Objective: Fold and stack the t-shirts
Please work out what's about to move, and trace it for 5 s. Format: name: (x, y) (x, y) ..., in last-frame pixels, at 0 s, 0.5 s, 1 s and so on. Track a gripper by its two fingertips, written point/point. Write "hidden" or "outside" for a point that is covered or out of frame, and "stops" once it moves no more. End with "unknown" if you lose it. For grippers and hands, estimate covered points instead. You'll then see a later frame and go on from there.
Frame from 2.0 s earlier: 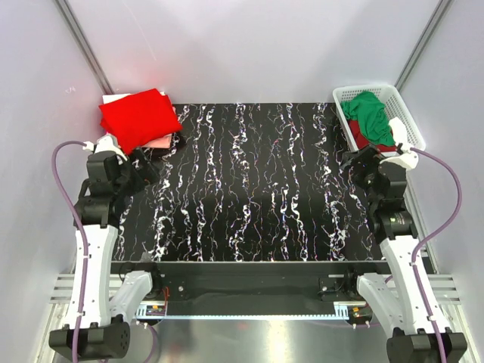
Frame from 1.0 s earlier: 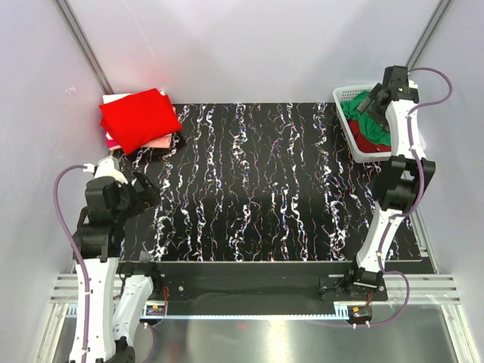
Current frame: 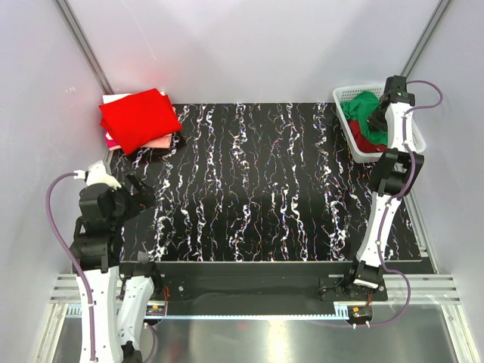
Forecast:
green t-shirt: (369, 117) (333, 111) (245, 179) (244, 181) (244, 181) (244, 181) (244, 181) (242, 182) (239, 187) (229, 200) (228, 201)
robot's left gripper: (125, 201)/(151, 188) (119, 202)/(144, 187) (123, 202)/(149, 187) (159, 219)/(181, 208) (178, 179)/(196, 173) (176, 160)/(191, 156) (179, 157)/(190, 152) (187, 154)/(188, 153) (183, 166)/(183, 166) (172, 196)/(172, 196) (171, 197)/(171, 197)
robot's right gripper: (371, 130)/(371, 130) (286, 96)/(286, 96) (275, 147)/(300, 151) (288, 192)/(311, 201) (289, 213)/(307, 221) (283, 213)/(299, 220) (283, 212)/(298, 218) (283, 211)/(298, 217) (294, 206)/(309, 213) (281, 140)/(306, 147) (258, 152)/(280, 153)

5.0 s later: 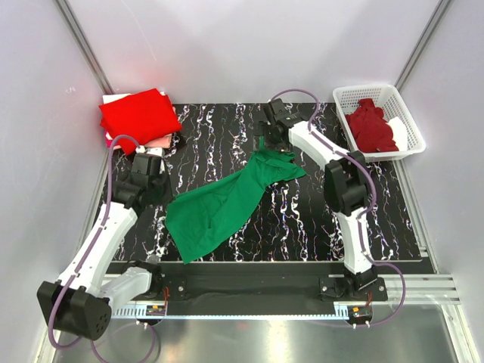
green t-shirt: (228, 201) (228, 201) (229, 204) (245, 215) (249, 215) (249, 215) (249, 215) (250, 212) (246, 200) (239, 192) (292, 251)
robot's left gripper: (171, 197)/(171, 197) (171, 196)/(171, 196) (168, 196)/(168, 196) (161, 194)/(161, 194) (161, 195)/(161, 195) (161, 195)/(161, 195) (161, 195)/(161, 195) (161, 195)/(161, 195) (154, 193)/(154, 193) (109, 165)/(109, 165) (63, 191)/(63, 191)
robot's right gripper: (257, 152)/(279, 153) (261, 156)/(269, 155) (292, 163)/(292, 163) (311, 230)/(332, 243) (297, 191)/(321, 201) (293, 154)/(311, 161) (288, 160)/(297, 163) (289, 167)/(289, 167) (302, 126)/(302, 126) (370, 153)/(370, 153) (452, 151)/(452, 151)

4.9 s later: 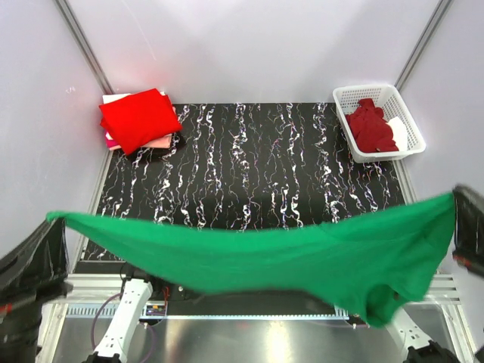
green t-shirt: (298, 257) (248, 205) (270, 206) (271, 205) (271, 201) (268, 190) (265, 184) stops
robot's left gripper: (58, 208)/(58, 208) (135, 108)/(138, 108) (145, 156)/(169, 151) (173, 193)/(194, 187) (187, 179)/(205, 173) (186, 158)/(203, 154) (174, 146)/(194, 142) (164, 220)/(184, 213) (172, 245)/(186, 235) (172, 238)/(183, 229) (179, 226)/(181, 225)
robot's right gripper: (460, 175)/(460, 175) (311, 65)/(326, 62) (317, 104)/(338, 110) (305, 144)/(325, 154) (297, 154)/(316, 162) (294, 140)/(313, 148) (294, 140)/(312, 150) (311, 168)/(333, 180) (310, 196)/(330, 209) (306, 208)/(326, 221) (309, 215)/(330, 228)

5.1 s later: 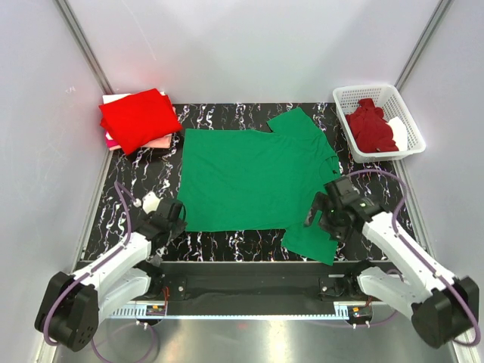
green t-shirt: (265, 184) (260, 186) (252, 188) (252, 188) (252, 188) (251, 186) (251, 184) (253, 178) (253, 175) stops
robot's left gripper: (180, 225)/(180, 225) (166, 223)/(166, 223) (162, 222)/(162, 222) (163, 221)/(163, 221) (166, 221)/(166, 221) (180, 228)/(180, 227) (178, 208)/(178, 208) (171, 196)/(171, 196) (170, 195)/(170, 195) (172, 196)/(172, 196) (162, 188)/(180, 179)
robot's right gripper: (306, 226)/(330, 237) (298, 247)/(323, 254) (302, 257)/(319, 261) (299, 255)/(312, 258) (305, 250)/(305, 250) (318, 248)/(318, 248) (314, 216)/(314, 216) (312, 191)/(312, 191) (317, 182)/(317, 182) (316, 178)/(316, 178) (309, 160)/(330, 168)

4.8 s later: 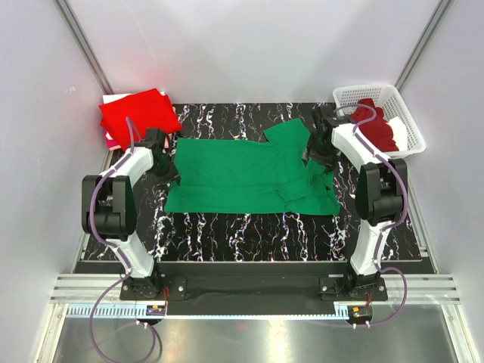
robot's left gripper: (169, 189)/(177, 184) (156, 199)/(175, 188) (163, 225)/(180, 211) (166, 220)/(180, 206) (172, 207)/(172, 207) (168, 217)/(169, 216) (147, 197)/(169, 180) (138, 203)/(164, 191) (133, 202)/(159, 189) stops
robot's right gripper: (308, 166)/(324, 172) (318, 178)/(337, 190) (323, 205)/(337, 218) (328, 206)/(334, 213) (333, 208)/(333, 208) (338, 207)/(347, 215) (344, 186)/(359, 201) (304, 200)/(312, 206) (300, 197)/(307, 202) (298, 195)/(307, 201) (296, 202)/(305, 208)

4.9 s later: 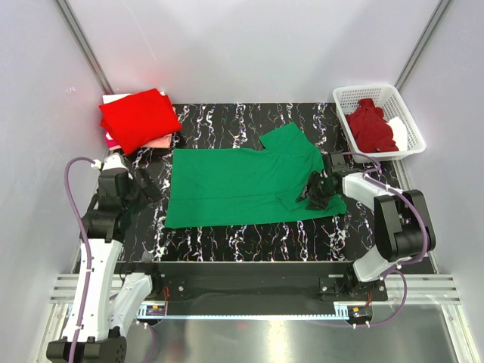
robot's left gripper: (131, 202)/(157, 189) (127, 200)/(154, 188) (127, 200)/(154, 188) (127, 200)/(154, 188) (127, 200)/(154, 188) (128, 200)/(155, 188) (157, 209)/(182, 199) (165, 222)/(187, 210) (160, 209)/(184, 196) (144, 198)/(172, 190) (140, 198)/(168, 190)
robot's right gripper: (297, 201)/(306, 207) (294, 200)/(302, 206) (292, 195)/(301, 201) (295, 194)/(295, 194) (278, 174)/(282, 176) (283, 160)/(303, 165) (318, 216)/(335, 229) (334, 211)/(336, 213) (339, 202)/(352, 217) (324, 147)/(342, 160) (297, 112)/(314, 120)

